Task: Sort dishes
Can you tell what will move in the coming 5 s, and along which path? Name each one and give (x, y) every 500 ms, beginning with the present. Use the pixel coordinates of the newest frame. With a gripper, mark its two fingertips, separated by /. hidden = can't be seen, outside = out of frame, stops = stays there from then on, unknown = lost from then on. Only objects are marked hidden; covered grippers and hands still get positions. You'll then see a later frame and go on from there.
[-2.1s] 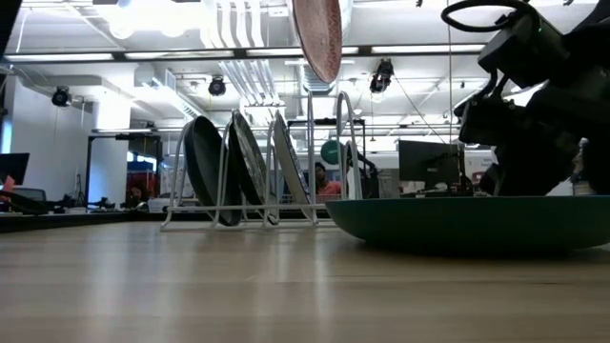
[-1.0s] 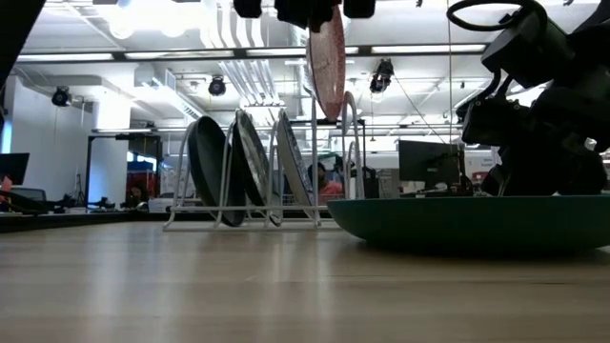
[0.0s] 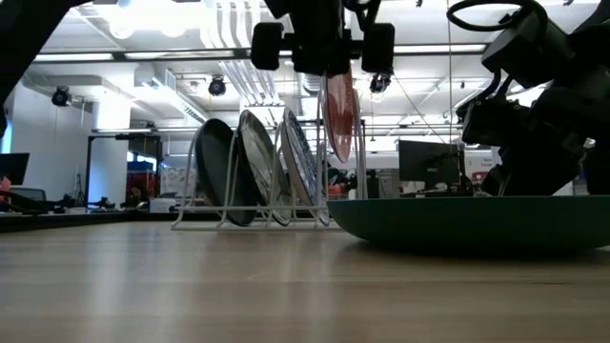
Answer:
red patterned plate: (338, 106) (340, 122) (341, 142) (341, 159) (339, 167) stops
robot's left gripper: (326, 60)/(328, 60) (329, 79)/(332, 79) (327, 94)/(329, 94) (324, 112)/(326, 112) (321, 129)/(325, 128) (317, 134)/(330, 133) (317, 144)/(338, 143) (319, 144)/(341, 144) (320, 146)/(341, 146) (320, 156)/(342, 155) (319, 145)/(342, 142)

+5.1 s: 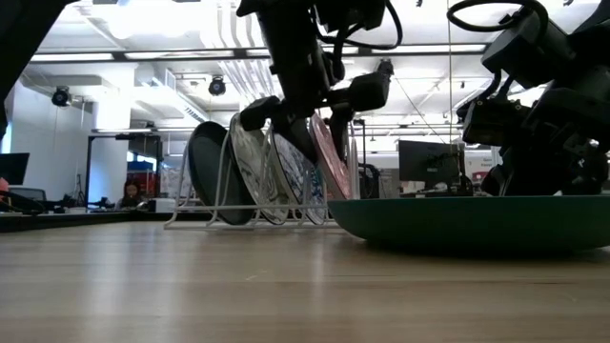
large green plate: (474, 225) (474, 225) (474, 225) (474, 225) (474, 225) (474, 225) (479, 221) (487, 217) (503, 214) (519, 189) (518, 172)
robot's left gripper: (320, 147)/(343, 143) (302, 153)/(330, 145) (219, 114)/(246, 107) (310, 59)/(346, 36) (310, 129)/(351, 112) (339, 115)/(371, 106) (269, 117)/(290, 122) (275, 78)/(294, 85) outside outside outside
robot's right gripper: (502, 227)/(502, 227) (503, 227)/(503, 227) (501, 225)/(501, 225) (500, 199)/(491, 209) (500, 151)/(484, 170) (487, 168)/(480, 173) (480, 204)/(476, 205) (483, 227)/(478, 228) (478, 217)/(478, 218) (472, 146)/(472, 146) (466, 121)/(465, 121)

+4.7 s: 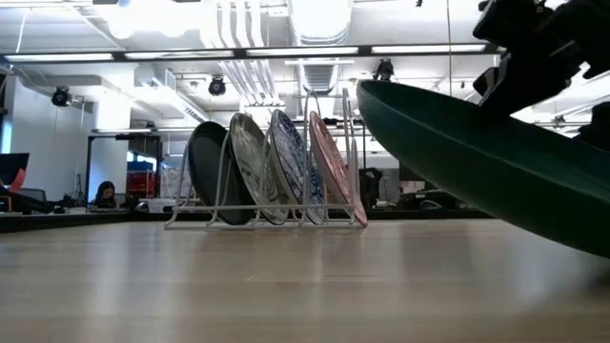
large green plate: (522, 172) (515, 171) (502, 171) (460, 164) (442, 153) (431, 140) (417, 128) (403, 116) (389, 105) (345, 57) (309, 16)
robot's left gripper: outside outside outside outside (333, 47)/(347, 31) (311, 65)/(327, 47) (319, 75)/(339, 51) (327, 64)/(338, 51) (318, 53)/(320, 51) outside outside
robot's right gripper: (469, 127)/(468, 127) (466, 120)/(466, 120) (464, 120)/(464, 120) (448, 113)/(448, 113) (433, 86)/(433, 86) (440, 65)/(440, 65) (436, 52)/(436, 52) (433, 51)/(433, 51) (433, 56)/(434, 56) (442, 64)/(445, 67) (474, 95)/(477, 98)

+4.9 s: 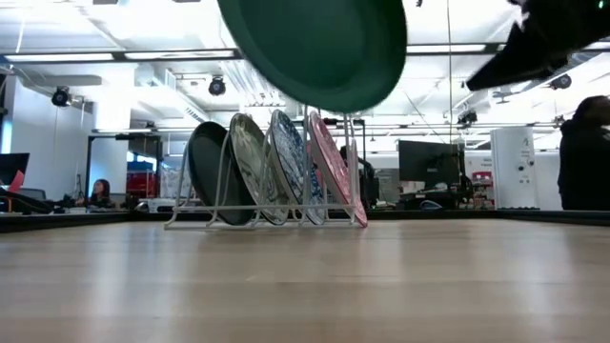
large green plate: (311, 19) (302, 2) (290, 0) (296, 8) (305, 17) (303, 18) (302, 20) (301, 25) (302, 29) (303, 32) (312, 50)
robot's right gripper: (466, 84)/(469, 88) (479, 100)/(482, 103) (481, 110)/(485, 113) (482, 115)/(486, 117) stops

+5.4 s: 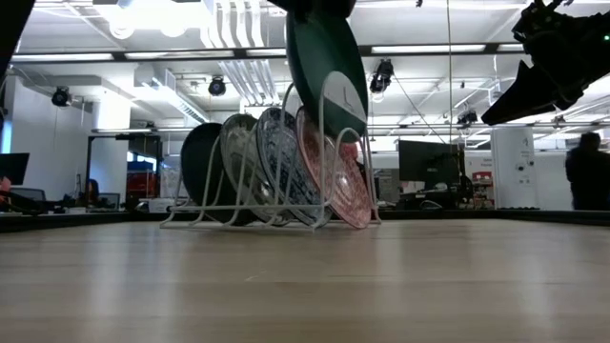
large green plate: (327, 71) (330, 78) (333, 89) (329, 103) (329, 103) (329, 103) (329, 103) (330, 107) (332, 114) (335, 122) (338, 129)
robot's left gripper: (303, 7)/(305, 7) (308, 15)/(310, 15) (311, 22)/(314, 22) (311, 23)/(321, 25) (312, 4)/(333, 8) outside outside (318, 19)/(319, 19) (322, 30)/(322, 30) (320, 52)/(320, 52) (316, 60)/(316, 60)

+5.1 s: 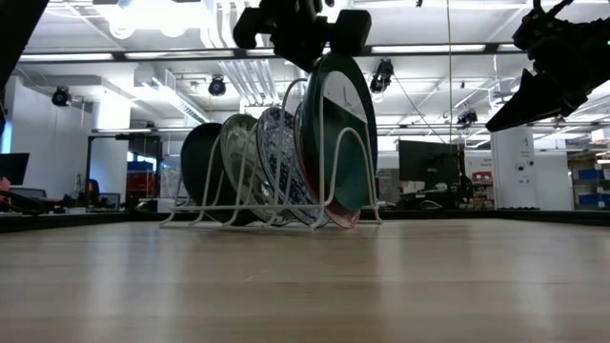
red patterned plate: (329, 166) (328, 166) (327, 166) (327, 166) (327, 166) (327, 166) (327, 166) (329, 167) (333, 168) (337, 168) (341, 169)
large green plate: (338, 131) (338, 137) (337, 144) (336, 150) (336, 150) (336, 150) (336, 150) (337, 151) (342, 155) (346, 156) (349, 157)
grey marbled plate: (256, 170) (256, 170) (256, 170) (256, 170) (256, 170) (256, 170) (256, 170) (259, 170) (263, 170) (267, 170) (270, 170)
blue patterned plate: (294, 167) (294, 167) (294, 167) (294, 167) (294, 167) (294, 167) (294, 167) (296, 168) (300, 168) (305, 168) (308, 169)
robot's left gripper: (314, 60)/(314, 60) (304, 36)/(304, 36) outside outside (247, 20)/(247, 20) (200, 76)/(200, 76) (194, 94)/(194, 94) (198, 92)/(198, 92) (198, 92)/(198, 92) (197, 91)/(197, 91) (239, 72)/(239, 72)
robot's right gripper: (487, 127)/(489, 128) (454, 85)/(455, 86) (418, 76)/(418, 76) (413, 86)/(413, 86) (394, 102)/(394, 102) (332, 119)/(332, 119) (315, 177)/(315, 177) (328, 189)/(328, 189) (340, 194)/(340, 194) (350, 202)/(350, 202) (372, 214)/(372, 214)

